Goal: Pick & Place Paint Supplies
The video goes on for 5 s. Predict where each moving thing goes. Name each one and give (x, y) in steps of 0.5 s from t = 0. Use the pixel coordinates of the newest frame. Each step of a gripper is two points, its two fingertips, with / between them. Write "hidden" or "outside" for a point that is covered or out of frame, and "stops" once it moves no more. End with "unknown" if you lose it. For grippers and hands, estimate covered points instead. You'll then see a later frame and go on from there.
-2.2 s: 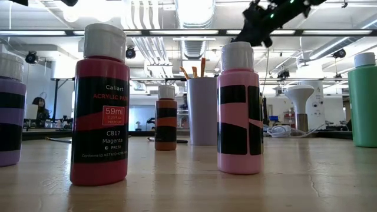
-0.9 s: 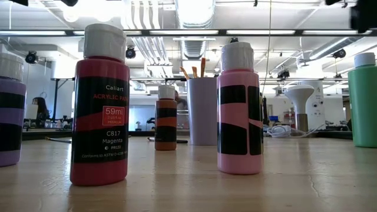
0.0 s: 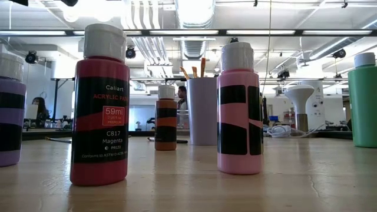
green paint bottle: (366, 101) (366, 101) (366, 101) (366, 101) (366, 101) (366, 101) (366, 101) (356, 91) (320, 61) (284, 41) (239, 33)
robot's right gripper: outside outside outside (373, 57)/outside (358, 62)/(364, 68) (359, 65)/(363, 68) (360, 65)/(363, 68) (351, 57)/(354, 60) (314, 24)/(316, 27) (278, 11)/(281, 14) (236, 7)/(239, 10)

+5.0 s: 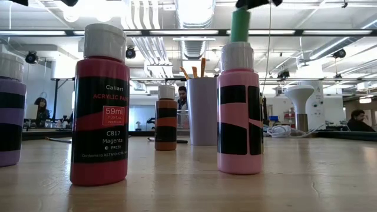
green paint bottle: (239, 33) (211, 57) (197, 81) hidden hidden hidden hidden hidden hidden hidden hidden
robot's right gripper: (236, 7)/(239, 10) (209, 32)/(212, 34) (194, 60)/(197, 61) (197, 78)/(200, 79) (199, 92)/(202, 92) (201, 93)/(205, 94) (200, 92)/(205, 93) (202, 74)/(207, 75) (212, 44)/(214, 46) (225, 4)/(225, 5) outside

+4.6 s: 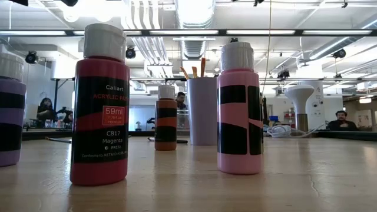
robot's left gripper: outside outside outside outside outside outside outside outside (135, 9)/(133, 4) (131, 40)/(133, 38) (122, 50)/(124, 51)
robot's right gripper: outside outside (301, 23)/(301, 23) (314, 17)/(314, 17) stops

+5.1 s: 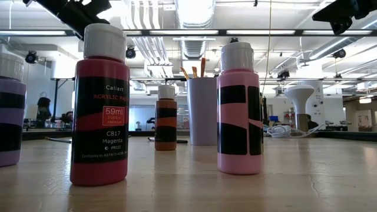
robot's left gripper: (121, 52)/(123, 53) (107, 62)/(109, 63) (120, 84)/(126, 84) (136, 100)/(143, 99) (125, 112)/(133, 113) (124, 114)/(135, 115) (106, 122)/(118, 124) (103, 127)/(116, 127) (105, 127)/(118, 126) (104, 134)/(117, 133) (104, 137)/(117, 136)

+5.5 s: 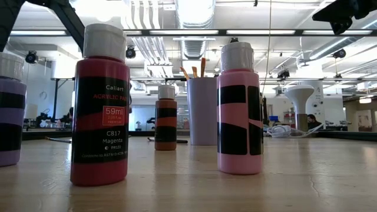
thin black paintbrush: hidden hidden hidden hidden hidden (156, 61) (168, 40) (193, 25) (208, 41) (211, 65) (210, 85)
robot's left gripper: (105, 137)/(112, 137) (108, 137)/(110, 137) (112, 133)/(112, 133) (117, 116)/(118, 116) (125, 106)/(125, 106) (150, 61)/(150, 61) (175, 9)/(175, 9) outside (212, 6)/(212, 6) (221, 35)/(221, 35) (221, 55)/(221, 55)

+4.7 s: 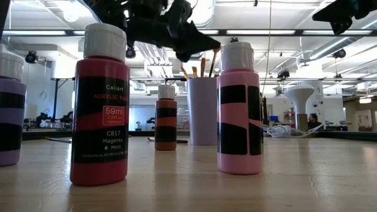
thin black paintbrush: (210, 75) (209, 92) hidden hidden hidden hidden hidden hidden hidden hidden hidden
robot's left gripper: (221, 45)/(221, 45) (220, 60)/(220, 60) (219, 52)/(219, 49) (174, 31)/(177, 30) (143, 61)/(147, 61) (153, 90)/(154, 92) (159, 103)/(158, 104) (156, 118)/(155, 120) (155, 134)/(154, 136) (156, 139)/(156, 141) (153, 141)/(152, 143)

